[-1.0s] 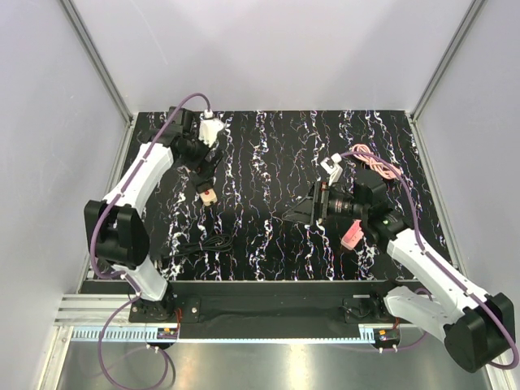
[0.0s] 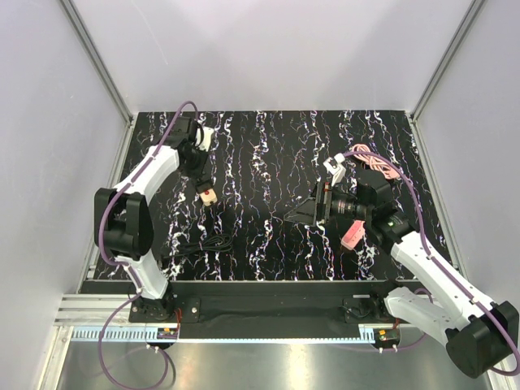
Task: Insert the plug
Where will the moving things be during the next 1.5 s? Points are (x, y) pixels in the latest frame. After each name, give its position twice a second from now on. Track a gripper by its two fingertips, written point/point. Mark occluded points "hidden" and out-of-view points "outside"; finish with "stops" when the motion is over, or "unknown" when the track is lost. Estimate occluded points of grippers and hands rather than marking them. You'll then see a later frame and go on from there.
left gripper: (196, 180)/(205, 176) (198, 179)/(206, 175) (213, 178)/(218, 172) (240, 188)/(243, 186)
right gripper: (284, 218)/(285, 214) (284, 215)/(286, 212) (293, 202)/(294, 199) (319, 185)/(321, 182)

